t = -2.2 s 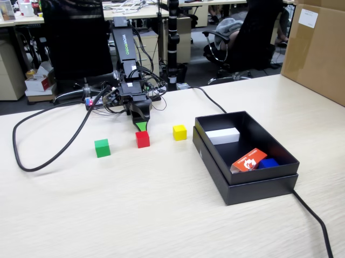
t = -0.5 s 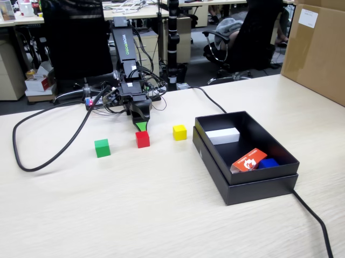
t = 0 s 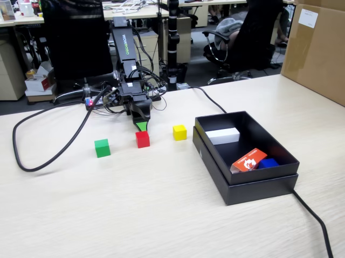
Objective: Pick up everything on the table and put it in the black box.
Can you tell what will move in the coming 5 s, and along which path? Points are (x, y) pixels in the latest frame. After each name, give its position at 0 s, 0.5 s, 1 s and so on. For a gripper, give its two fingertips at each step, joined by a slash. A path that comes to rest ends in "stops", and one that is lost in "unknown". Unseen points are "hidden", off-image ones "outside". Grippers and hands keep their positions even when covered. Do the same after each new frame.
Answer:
green cube: (102, 148) (102, 148) (102, 148) (102, 148) (102, 148) (102, 148) (102, 148) (102, 148) (102, 147) (108, 132) (151, 100)
black robot gripper: (144, 134)/(147, 120) (144, 128)/(148, 123) (142, 92)/(145, 88) (123, 89)/(119, 86) (106, 103)/(98, 110) (103, 125)/(98, 136) (102, 139)/(96, 151) (104, 145)/(100, 158) (102, 146)/(99, 157) (109, 131)/(106, 139) (149, 102)/(151, 106)

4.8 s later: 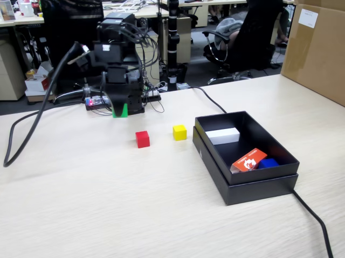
green cube: (120, 109) (197, 87) (225, 129) (228, 150) (237, 154) stops
red cube: (142, 139) (142, 139) (142, 139) (142, 139) (142, 139) (142, 139) (142, 139) (142, 139) (142, 139) (142, 139) (162, 122)
black robot gripper: (120, 109)/(119, 116) (193, 92)/(201, 91) (220, 133)/(230, 135) (218, 136)/(231, 138) (213, 129)/(228, 129) (185, 124)/(195, 127) (157, 119)/(162, 126) (140, 124)/(142, 132) (141, 131)/(142, 140) (142, 138)/(143, 147) (160, 123)/(164, 129)

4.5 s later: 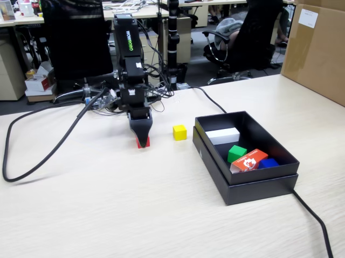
red cube: (142, 139) (162, 122) (182, 105) (202, 88) (218, 120) (228, 136) (236, 143) stops
black robot gripper: (142, 138)/(143, 147) (160, 123)/(164, 129) (179, 108)/(185, 111) (197, 94)/(206, 94) (213, 124)/(223, 128) (212, 131)/(224, 136) (203, 124)/(220, 124) (178, 108)/(191, 105) (169, 116)/(178, 119) (174, 126)/(183, 132) (176, 132)/(185, 139)

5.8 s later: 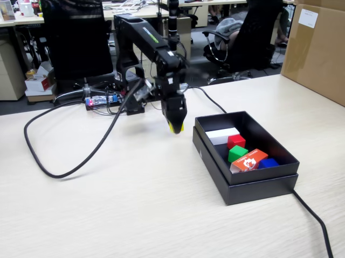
yellow cube: (176, 125) (199, 120) (222, 116) (226, 146) (226, 149) stops
black robot gripper: (173, 128)/(177, 133) (195, 123)/(205, 126) (216, 118)/(232, 119) (217, 139)/(231, 140) (210, 124)/(229, 116) (182, 117)/(197, 104) (156, 124)/(165, 111) (148, 132)/(153, 119) (146, 137)/(149, 122) stops

